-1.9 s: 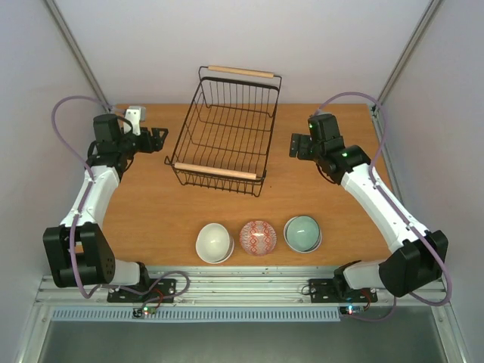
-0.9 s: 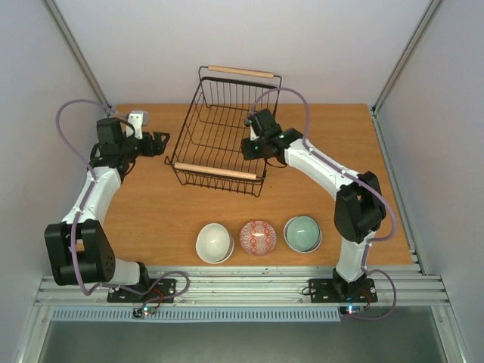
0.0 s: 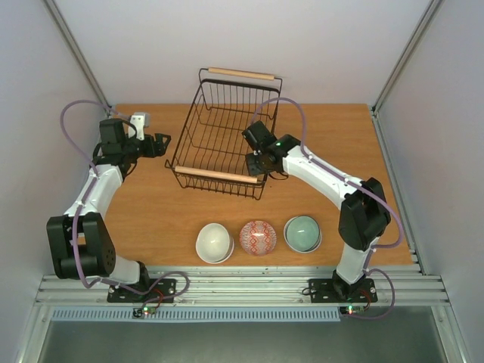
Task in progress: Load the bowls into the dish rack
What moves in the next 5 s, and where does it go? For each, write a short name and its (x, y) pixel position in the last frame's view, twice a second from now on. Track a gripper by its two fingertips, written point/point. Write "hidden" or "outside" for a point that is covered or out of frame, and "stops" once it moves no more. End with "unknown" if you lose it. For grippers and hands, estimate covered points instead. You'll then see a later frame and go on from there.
black wire dish rack: (227, 138) (234, 141) (239, 144) stops
pale green bowl: (302, 234) (302, 234) (302, 234) (302, 234) (302, 234) (302, 234) (302, 234) (305, 229) (294, 191) (246, 140) (226, 131)
robot's left gripper: (151, 135)/(170, 136) (151, 135)/(170, 136) (152, 135)/(170, 136) (152, 135)/(170, 137) (152, 134)/(170, 136) (152, 134)/(170, 136) (152, 135)/(170, 136) (153, 135)/(171, 136) (159, 135)/(175, 137) (185, 124)/(197, 131) (203, 135)/(215, 144)
robot's right gripper: (248, 161)/(251, 159) (260, 164)/(263, 162) (263, 167)/(270, 163) (266, 143)/(294, 129) (301, 189)/(318, 183) (305, 227)/(318, 223) (303, 234)/(310, 232) (312, 229)/(313, 229) (312, 181)/(313, 181) (254, 127)/(255, 127) (230, 115)/(230, 115)

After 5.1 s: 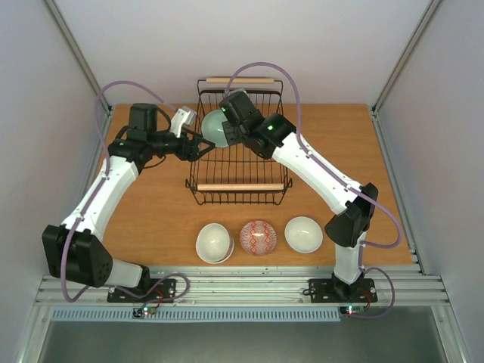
pale green bowl: (220, 129) (220, 136) (212, 141) (214, 152) (207, 149) (206, 147) (205, 147) (208, 141) (234, 108) hidden (259, 127)
robot's left gripper: (203, 135)/(214, 144) (202, 137)/(214, 145) (204, 137)/(205, 137) (211, 147)/(212, 148) (205, 145)/(206, 146) (206, 145)/(206, 146) (206, 147)/(206, 147) (209, 147)/(213, 153) (180, 131)/(198, 140) stops
robot's right gripper: (227, 118)/(228, 117) (230, 125)/(230, 124) (217, 134)/(218, 133) (219, 145)/(241, 124) (215, 156)/(228, 133) (209, 160)/(218, 137) (206, 155)/(212, 138) (207, 151)/(215, 135) (224, 121)/(238, 107) (240, 130)/(251, 115) (248, 133)/(255, 117)

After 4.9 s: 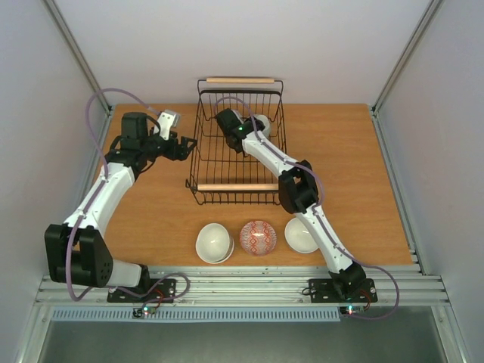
white bowl: (303, 234) (303, 234) (303, 234) (303, 234) (303, 234) (302, 235) (301, 228) (310, 199) (279, 161) (244, 146) (224, 149)
robot's left gripper: (177, 132)/(196, 141) (178, 133)/(197, 141) (179, 133)/(197, 142) (182, 135)/(200, 143) (187, 138)/(204, 146) (188, 139)/(205, 147) (188, 139)/(205, 147) (191, 140)/(207, 149) (200, 140)/(214, 150) (209, 144)/(219, 153) (203, 139)/(216, 149)
robot's right gripper: (248, 133)/(254, 117) (248, 140)/(256, 119) (238, 121)/(257, 100) (285, 157)/(308, 147) (299, 220)/(318, 217) (302, 237)/(316, 236) (303, 239)/(304, 239) (323, 210)/(324, 210) (298, 155)/(299, 154) (249, 134)/(249, 134) (233, 137)/(234, 137)

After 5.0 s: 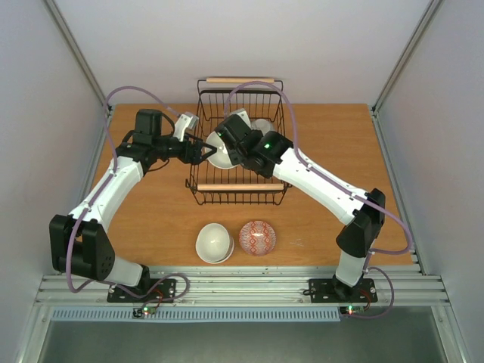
white bowl: (225, 149) (210, 152) (212, 157) (209, 154) (207, 152) (215, 149) (220, 120) (225, 127) (226, 121) (231, 118) (229, 126)
robot's left gripper: (203, 139)/(216, 149) (205, 145)/(205, 145) (209, 149)/(210, 149) (206, 146)/(207, 147) (205, 143)/(206, 143) (197, 137)/(206, 144) (171, 133)/(190, 137) stops
robot's right gripper: (233, 137)/(234, 137) (215, 137)/(215, 137) (209, 152)/(232, 131) (204, 161)/(221, 139) (203, 160)/(213, 146) (207, 158)/(220, 142) (206, 131)/(220, 114) (214, 136)/(224, 119) (219, 132)/(224, 115) (225, 128)/(228, 112) (219, 135)/(226, 113)

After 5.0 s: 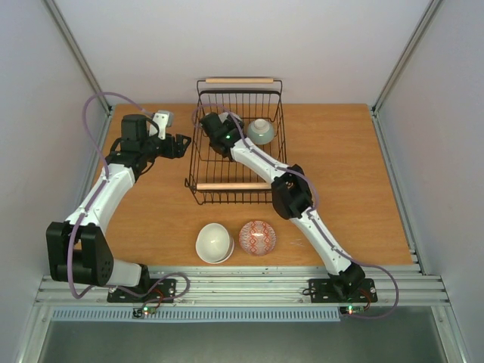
red and blue patterned bowl: (258, 237) (258, 237) (258, 237) (258, 237) (258, 237) (257, 237) (254, 238) (252, 240) (250, 241) (260, 219) (250, 173)
robot's left gripper: (171, 134)/(189, 138) (172, 134)/(190, 138) (177, 135)/(194, 140) (178, 135)/(195, 140) (178, 135)/(195, 140) (178, 135)/(195, 141) (178, 136)/(195, 141) (178, 136)/(195, 141) (178, 136)/(195, 141) (179, 136)/(195, 141) (189, 135)/(202, 142)
robot's right gripper: (220, 136)/(226, 114) (219, 110)/(237, 87) (256, 160)/(274, 144) (272, 218)/(283, 210) (261, 235)/(271, 228) (255, 243)/(263, 238) (258, 246)/(266, 240) (256, 245)/(262, 241) (260, 240)/(260, 239) (271, 217)/(271, 217) (260, 157)/(260, 157)

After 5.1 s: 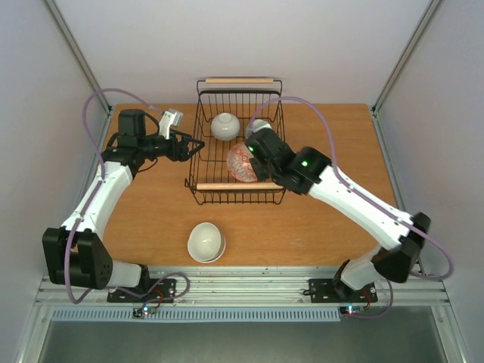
red and blue patterned bowl: (247, 162) (218, 140) (215, 142) (208, 145) (209, 151) (207, 154) (205, 154) (207, 155) (214, 151) (232, 142) (250, 137)
robot's left gripper: (192, 135)/(203, 143) (201, 139)/(212, 148) (203, 140)/(210, 146) (203, 141)/(204, 142) (210, 148)/(211, 149) (208, 151)/(208, 151) (206, 150)/(206, 150) (210, 152)/(210, 152) (210, 151)/(213, 155) (196, 139)/(207, 148) (189, 138)/(202, 145)
robot's right gripper: (254, 150)/(255, 149) (224, 127)/(225, 126) (222, 126)/(222, 126) (212, 136)/(217, 130) (216, 151)/(231, 129) (214, 159)/(222, 134) (212, 163)/(216, 139) (207, 164)/(211, 145) (209, 162)/(214, 145) (224, 143)/(238, 128) (242, 150)/(255, 135)

